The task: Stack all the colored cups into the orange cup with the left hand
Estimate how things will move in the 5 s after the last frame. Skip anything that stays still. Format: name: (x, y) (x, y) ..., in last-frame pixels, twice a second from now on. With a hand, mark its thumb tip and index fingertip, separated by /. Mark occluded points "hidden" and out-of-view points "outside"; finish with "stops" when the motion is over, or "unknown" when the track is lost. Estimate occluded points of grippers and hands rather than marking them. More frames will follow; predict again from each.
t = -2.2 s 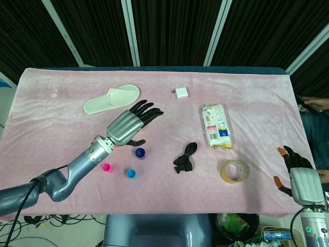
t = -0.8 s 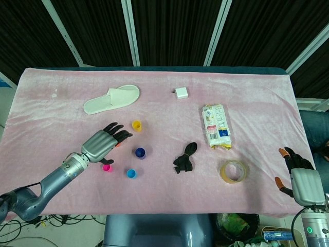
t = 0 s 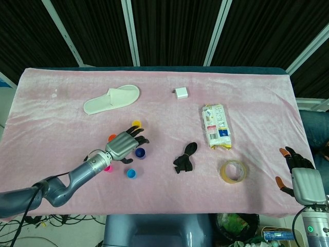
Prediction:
dark blue cup: (140, 153) (141, 153) (136, 147) (115, 135) (110, 135) (113, 138) stops
yellow cup: (137, 126) (137, 126) (137, 126) (137, 126) (137, 126) (137, 126) (137, 126) (137, 126) (137, 126) (135, 125) (125, 126)
left robot hand: (133, 160)/(149, 142) (137, 159)/(148, 148) (134, 152)/(141, 143) (114, 140)/(118, 130) (110, 140)/(113, 130) (111, 142)/(117, 126) (115, 137)/(127, 113) (126, 131)/(138, 108) (132, 132)/(141, 115) (133, 131)/(139, 120) (123, 130)/(128, 121)

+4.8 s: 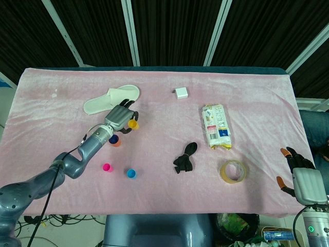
yellow cup: (133, 125) (112, 127) (112, 133) (113, 137) (114, 139) hidden (114, 139) (114, 139) hidden (114, 139) (114, 139)
light blue cup: (132, 174) (132, 174) (132, 174) (132, 174) (132, 174) (132, 174) (132, 174) (132, 174) (127, 157) (120, 141) (114, 135)
left robot hand: (132, 129)/(136, 120) (109, 132)/(115, 122) (109, 138)/(115, 129) (110, 143)/(120, 128) (113, 152)/(130, 126) (119, 168)/(138, 149) (122, 180)/(140, 166) (128, 177)/(137, 170) (125, 160)/(131, 153) (119, 145)/(123, 137) (113, 140)/(116, 131)

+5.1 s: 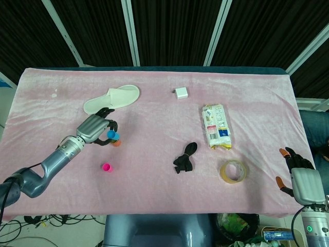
pink cup: (107, 168) (107, 168) (107, 168) (107, 168) (107, 168) (107, 166) (105, 155) (105, 139) (108, 137) stops
left robot hand: (112, 139)/(115, 131) (109, 144)/(114, 135) (102, 153)/(116, 126) (92, 170)/(105, 150) (100, 173)/(112, 159) (103, 170)/(111, 161) (101, 158)/(107, 151) (101, 142)/(106, 135) (104, 140)/(108, 132) (105, 140)/(110, 132) (99, 141)/(107, 124)

